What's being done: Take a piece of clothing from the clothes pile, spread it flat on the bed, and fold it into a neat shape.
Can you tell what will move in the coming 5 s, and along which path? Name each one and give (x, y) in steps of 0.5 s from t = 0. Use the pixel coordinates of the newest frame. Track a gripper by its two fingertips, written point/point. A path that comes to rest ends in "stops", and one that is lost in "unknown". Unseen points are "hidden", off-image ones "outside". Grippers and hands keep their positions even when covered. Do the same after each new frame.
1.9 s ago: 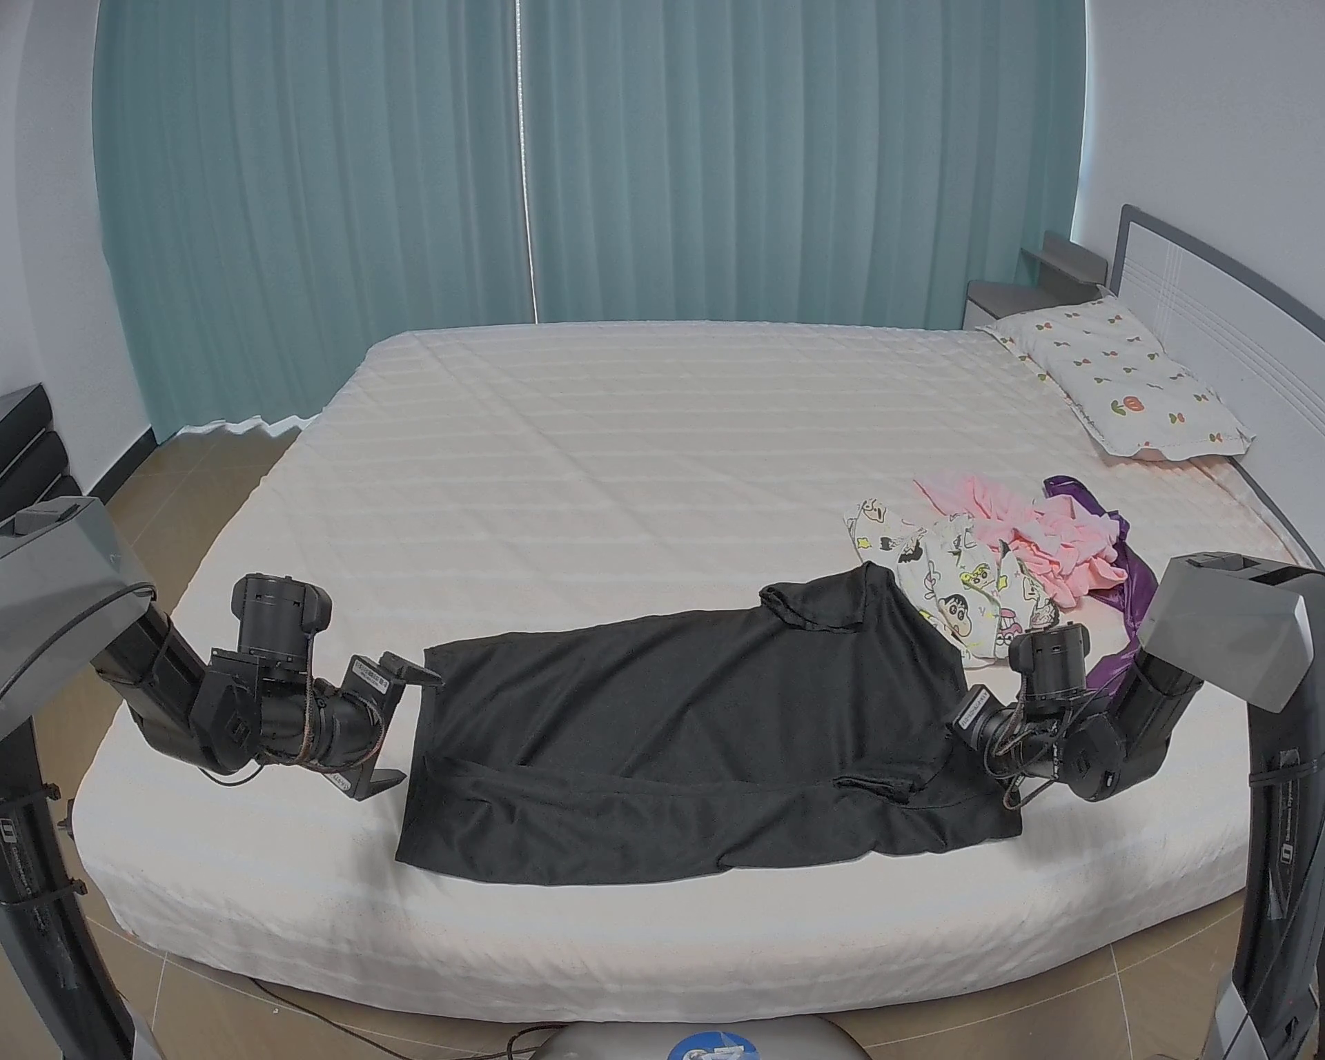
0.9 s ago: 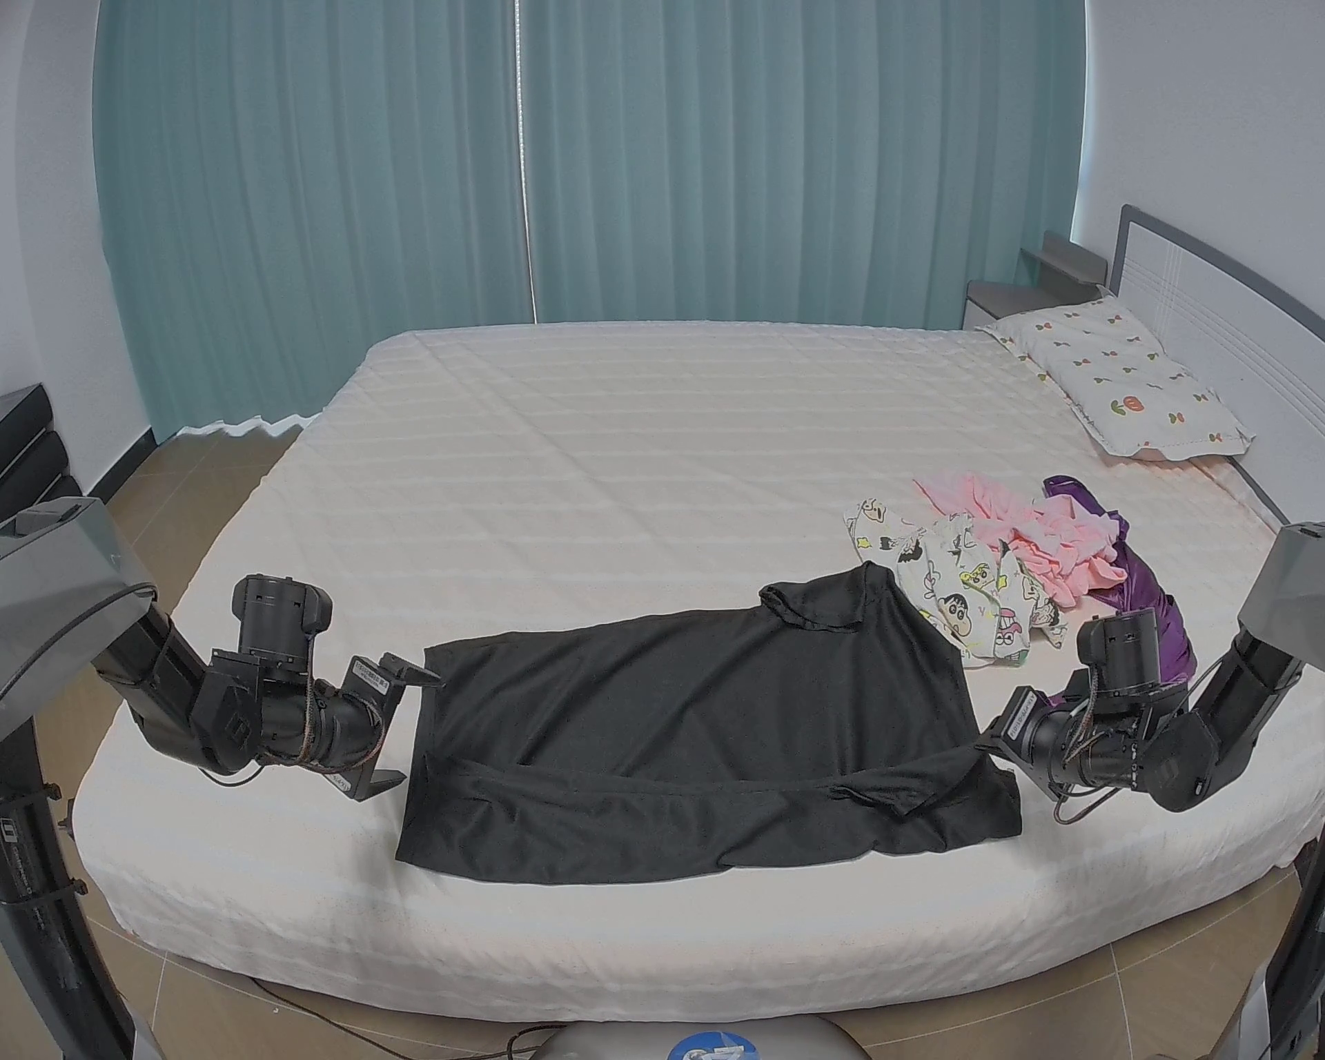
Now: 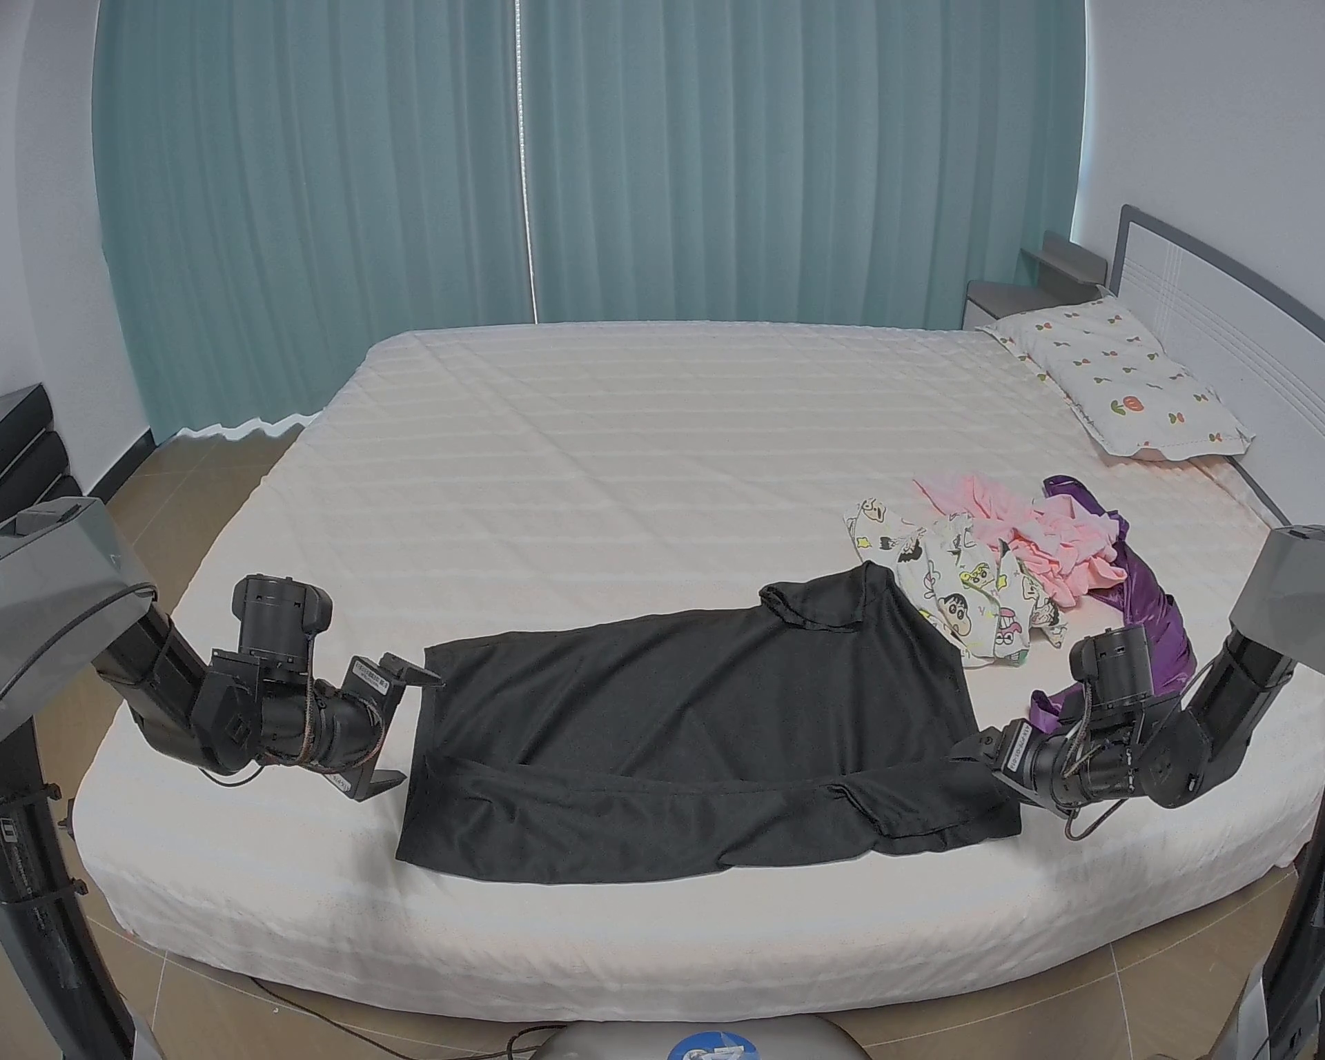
robot's right gripper: (957, 745)/(1020, 787) (949, 751)/(1010, 795) (977, 786)/(981, 788) (990, 793)/(1003, 801) (963, 760)/(1026, 801) (978, 780)/(987, 786) (988, 788)/(992, 790) (912, 774)/(978, 820) (898, 755)/(962, 805) (905, 768)/(972, 816) (921, 793)/(991, 836)

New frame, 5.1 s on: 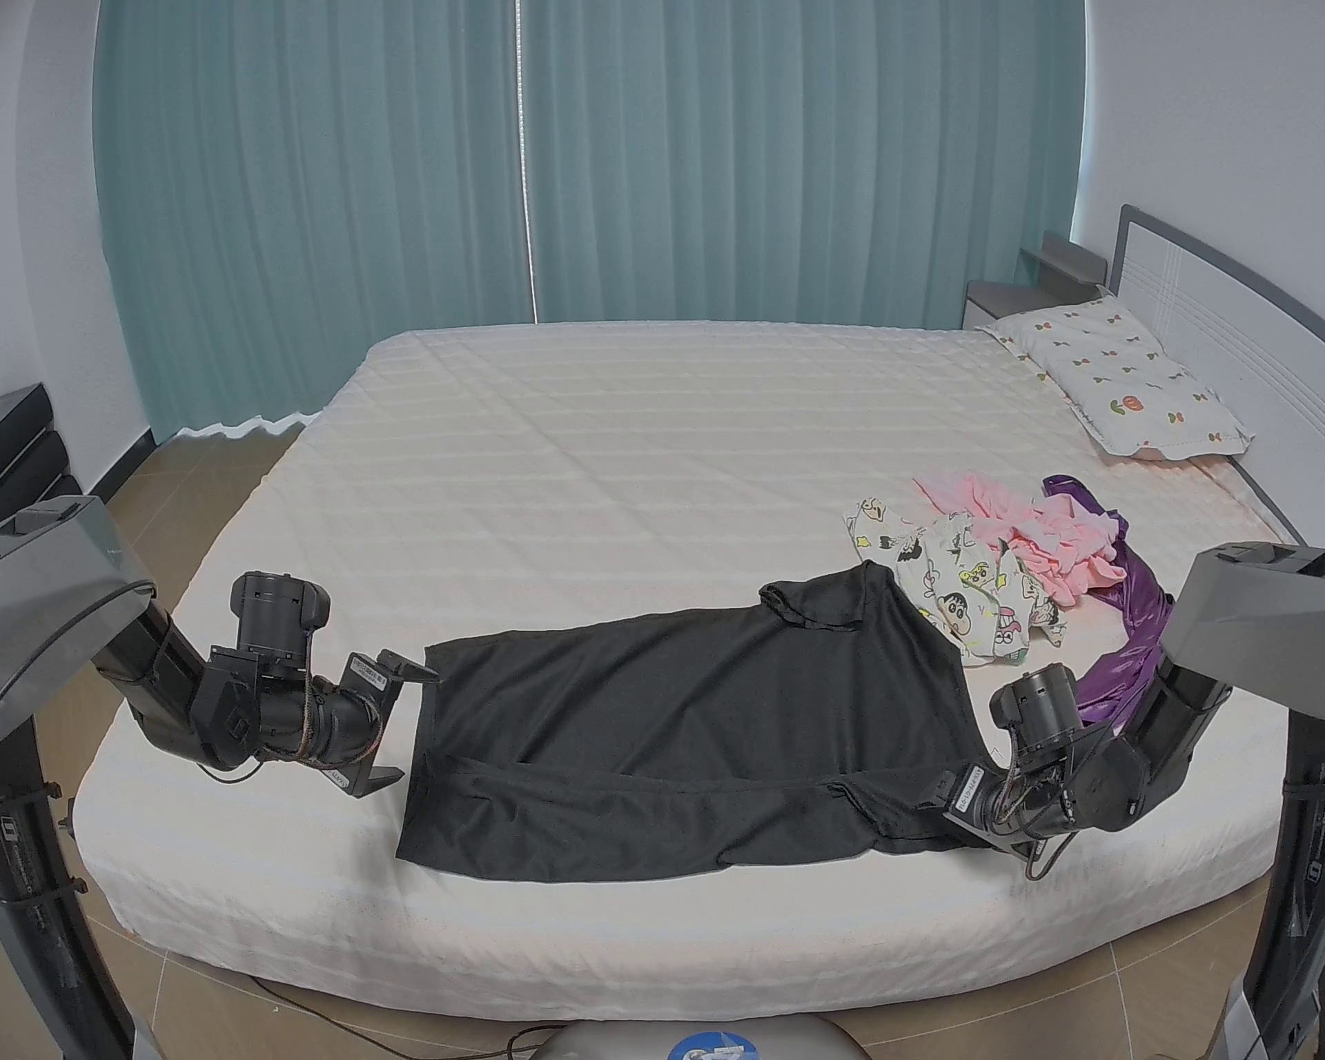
robot's left gripper: (403, 769)/(438, 679) (404, 769)/(438, 679) (404, 769)/(438, 679) (403, 770)/(438, 681) (404, 776)/(462, 706) (401, 760)/(467, 702) (417, 773)/(488, 724) (440, 765)/(445, 762) (423, 756)/(428, 753) (419, 744)/(424, 740) (419, 743)/(424, 740)
robot's right gripper: (928, 795)/(999, 836) (923, 719)/(983, 778) (927, 758)/(994, 802) (949, 767)/(1015, 808) (953, 756)/(1019, 799) (951, 757)/(1017, 800) (951, 757)/(1016, 800) (950, 751)/(1014, 796) (954, 712)/(1012, 760) (938, 720)/(998, 754) (934, 726)/(990, 754)

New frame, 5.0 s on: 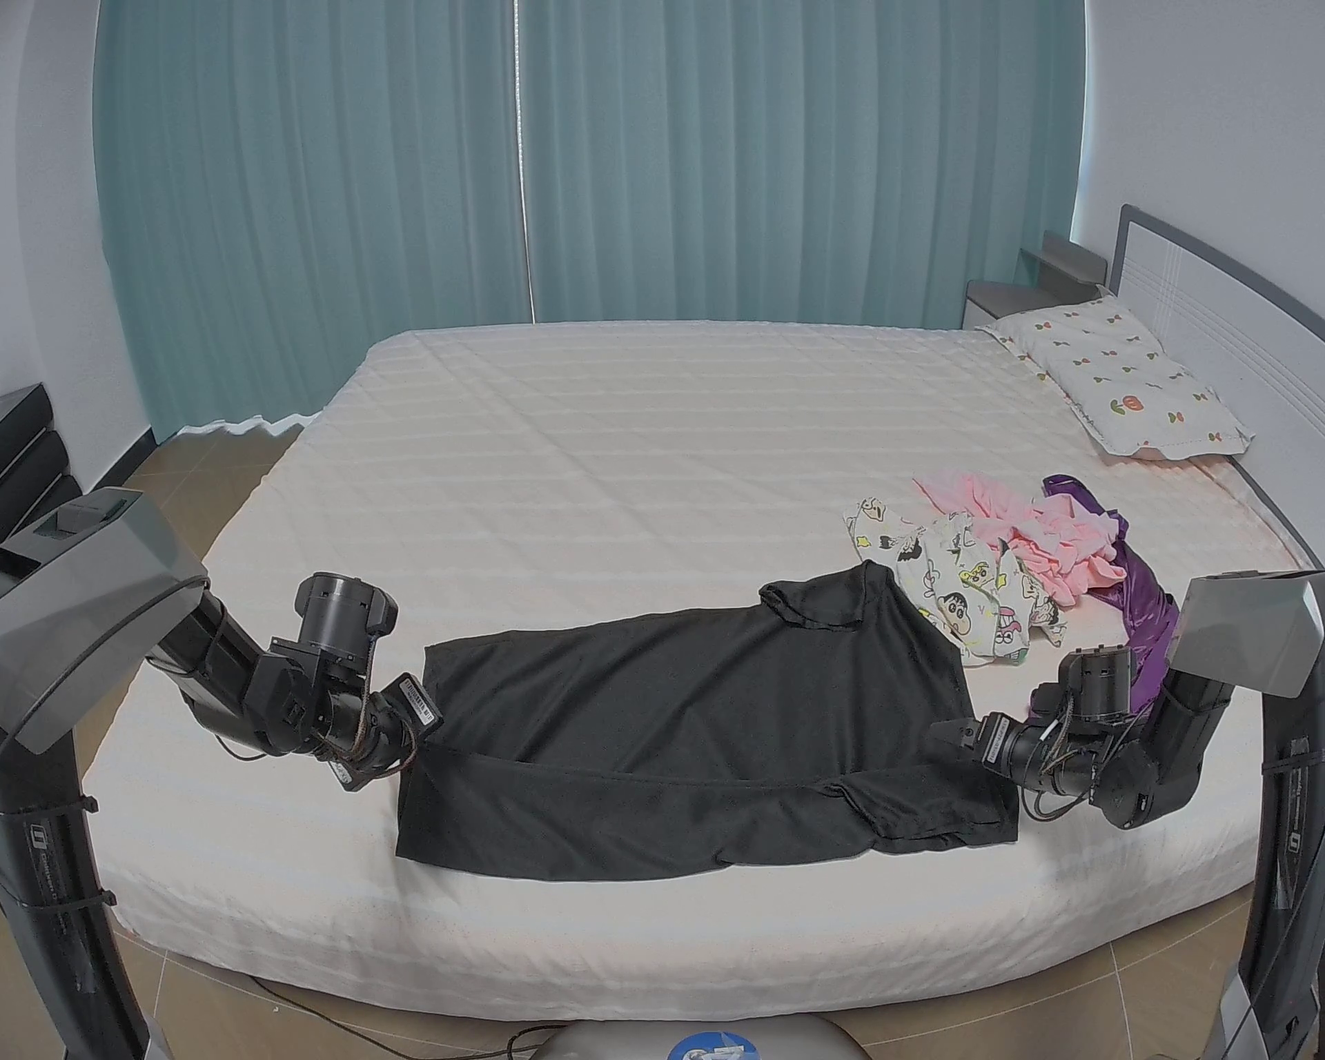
robot's left gripper: (419, 743)/(424, 740) (423, 744)/(428, 740) (422, 744)/(427, 740) (403, 747)/(408, 743) (389, 740)/(393, 735) (388, 770)/(393, 765) (383, 787)/(387, 783) (381, 788)/(386, 784) (395, 760)/(399, 756) (408, 760)/(412, 756) (406, 770)/(410, 766)
robot's right gripper: (934, 726)/(990, 754) (931, 736)/(987, 764) (970, 741)/(973, 743) (989, 711)/(991, 713) (1024, 694)/(1026, 696) (1042, 702)/(1043, 704) (1041, 713)/(1043, 715) (1055, 729)/(1056, 730) (1034, 725)/(1036, 726) (1006, 721)/(1008, 722) (980, 730)/(983, 731)

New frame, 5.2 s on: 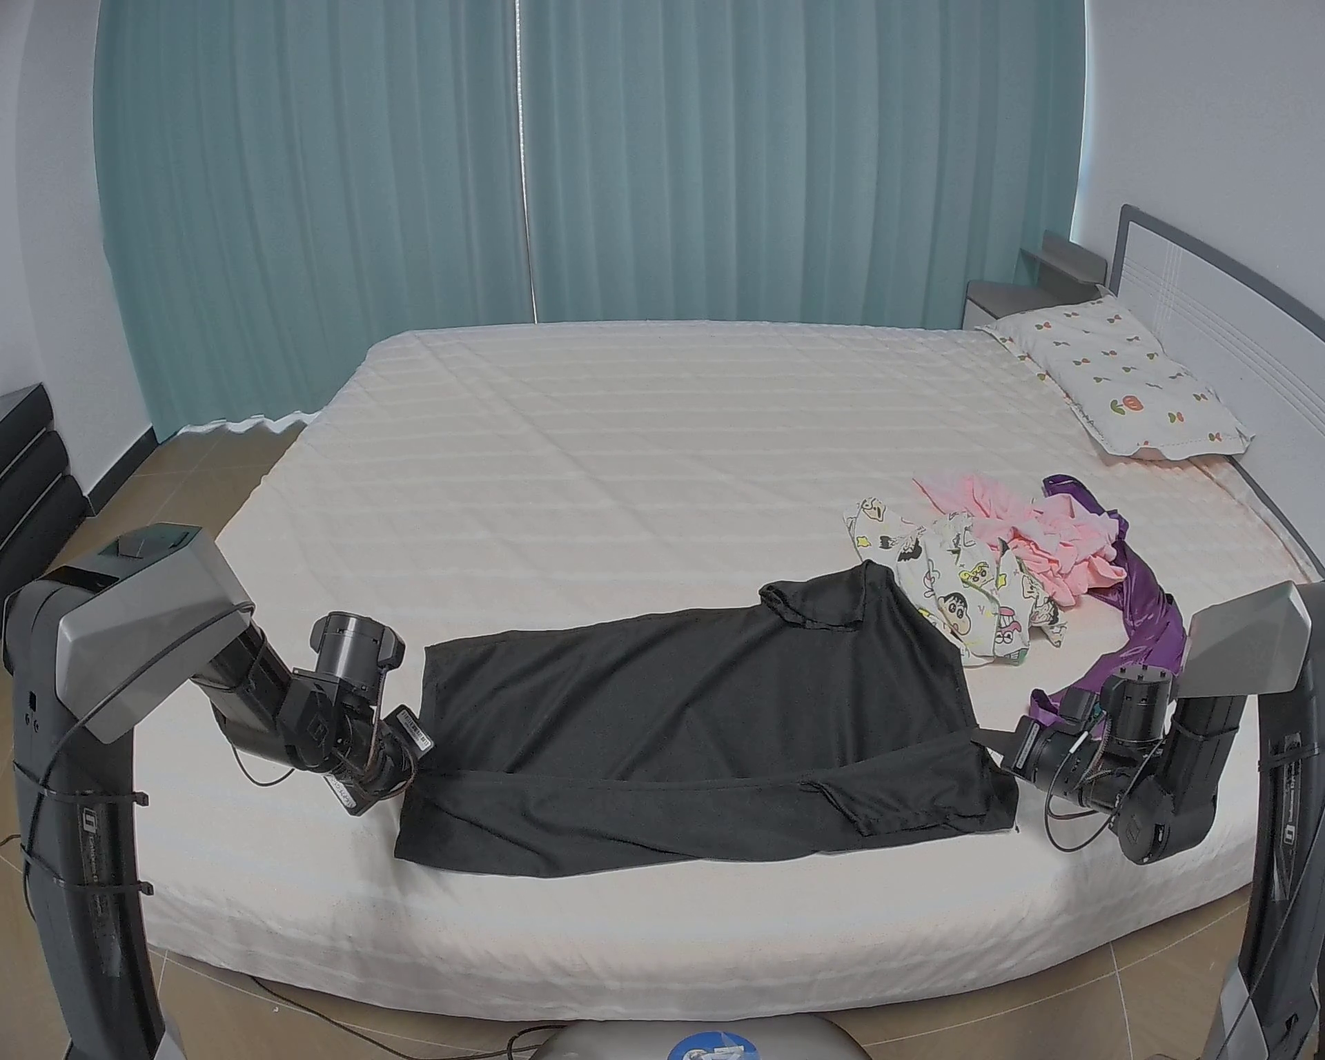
black T-shirt: (714, 737) (713, 735) (712, 733) (712, 733) (707, 734) (693, 737) (685, 747) (685, 768) stops
robot's left gripper: (409, 773)/(414, 770) (413, 757)/(417, 753) (414, 744)/(418, 740) (384, 794)/(445, 733) (385, 797)/(441, 728) (381, 790)/(437, 719) (372, 780)/(423, 706) (370, 758)/(420, 683) (378, 666)/(432, 600) (381, 669)/(439, 618) (385, 688)/(445, 641)
robot's right gripper: (979, 727)/(981, 729) (996, 715)/(999, 716) (994, 718)/(997, 720) (975, 709)/(1021, 739) (981, 698)/(1026, 733) (984, 696)/(1028, 731) (982, 697)/(1028, 731) (982, 697)/(1027, 732) (978, 698)/(1024, 732) (967, 706)/(1013, 739) (966, 704)/(1012, 737)

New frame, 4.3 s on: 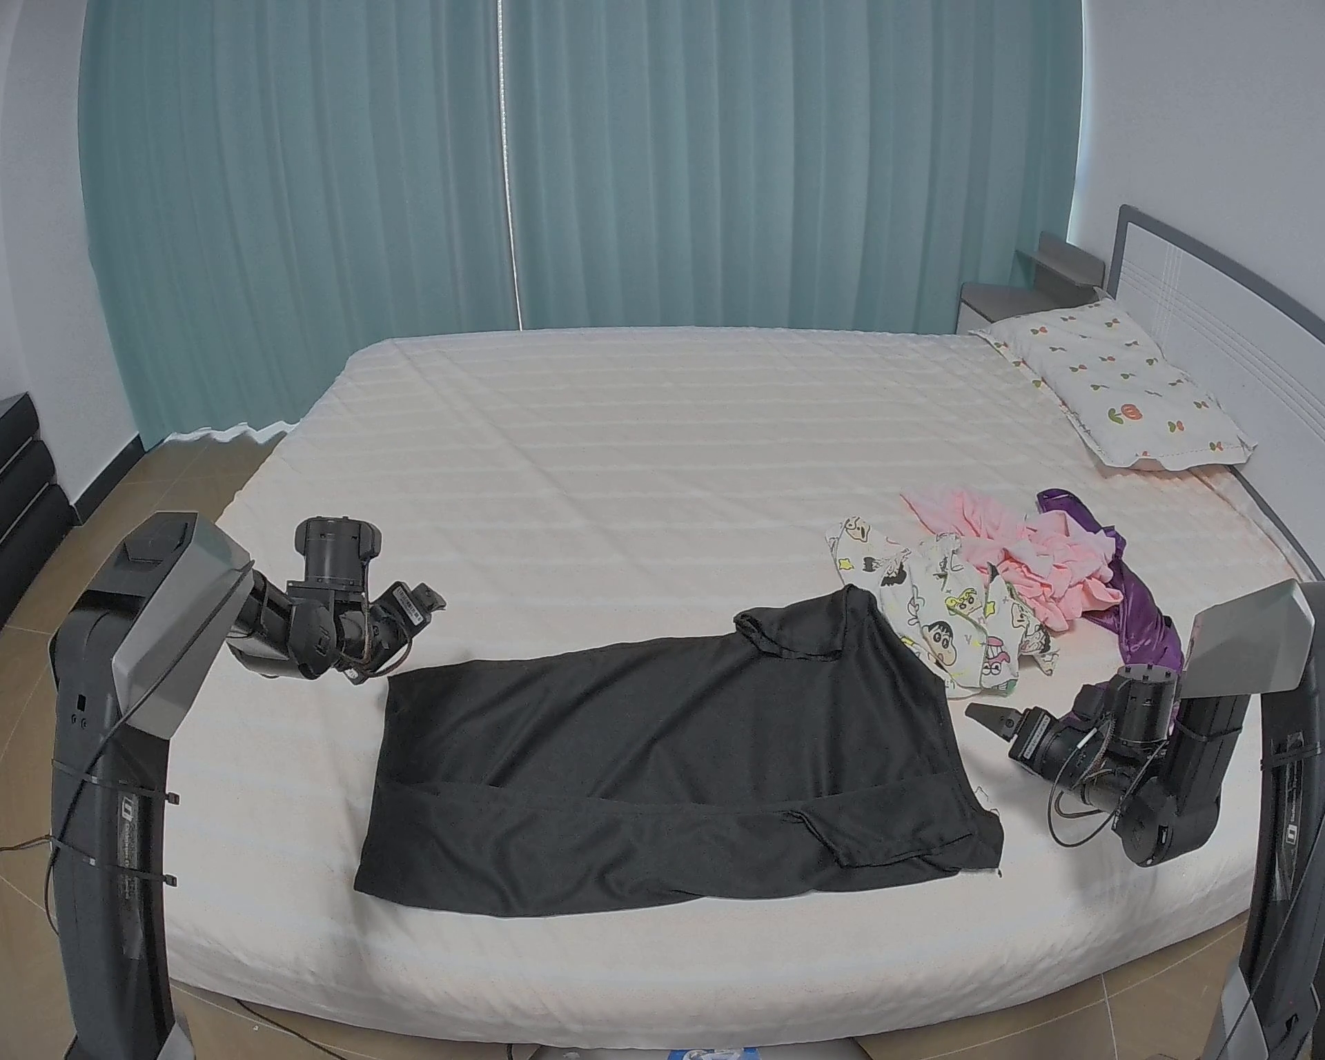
black T-shirt: (685, 770) (685, 769) (684, 769) (683, 768) (683, 768) (683, 768) (683, 768) (681, 761) (679, 755) (679, 750) (682, 735)
robot's left gripper: (379, 659)/(438, 608) (383, 681)/(442, 634) (407, 670)/(420, 658) (404, 659)/(407, 656) (399, 664)/(402, 660) (399, 666)/(402, 663) (398, 664)/(401, 660) (390, 654)/(393, 650) (367, 640)/(370, 636) (367, 645)/(370, 641) (360, 623)/(362, 619)
robot's right gripper: (970, 705)/(1017, 739) (966, 706)/(1013, 739) (958, 689)/(1005, 724) (927, 609)/(982, 651) (859, 555)/(922, 592) (835, 576)/(899, 608) (860, 611)/(871, 617) (881, 593)/(885, 595) (921, 631)/(924, 633) (934, 582)/(937, 585) (932, 548)/(935, 550)

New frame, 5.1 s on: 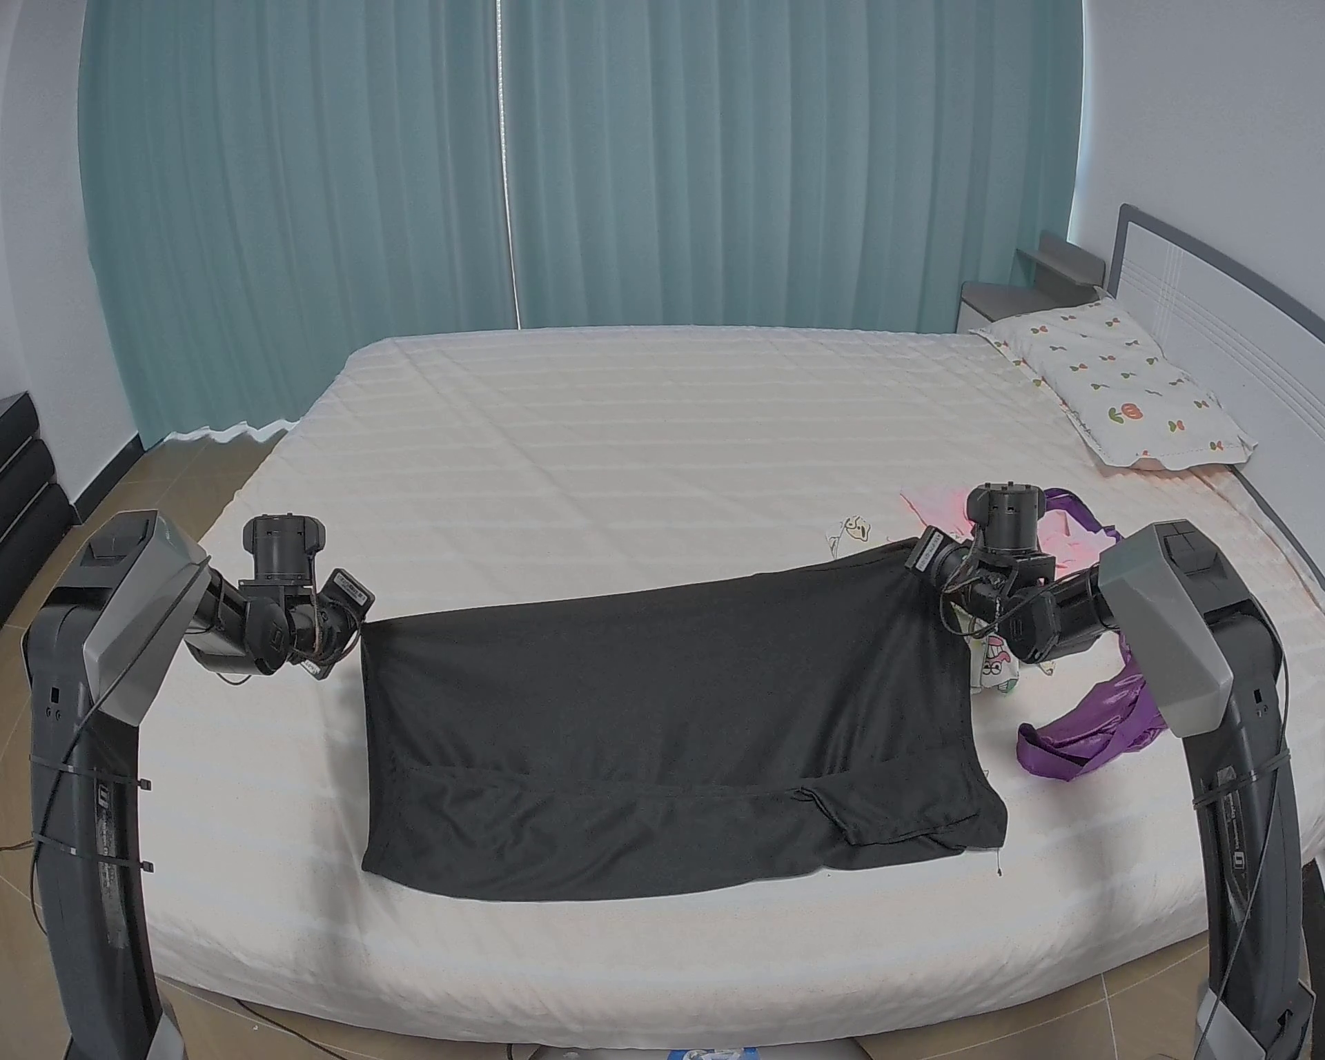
black T-shirt: (683, 731) (675, 745) (681, 766) (675, 741) (679, 761) (683, 777) stops
robot's left gripper: (357, 621)/(360, 617) (358, 637)/(361, 633) (361, 657)/(365, 654) (353, 609)/(356, 605) (360, 642)/(363, 638) (360, 701)/(363, 698) (361, 750)/(364, 747) (341, 788)/(403, 742) (334, 735)/(376, 660) (383, 743)/(417, 661) (386, 751)/(421, 670)
robot's right gripper: (927, 555)/(931, 557) (931, 592)/(934, 593) (941, 626)/(945, 628) (940, 568)/(944, 570) (941, 609)/(945, 611) (946, 669)/(950, 670) (947, 712)/(952, 713) (913, 708)/(982, 720) (883, 645)/(945, 673) (844, 637)/(906, 668) (835, 660)/(898, 683)

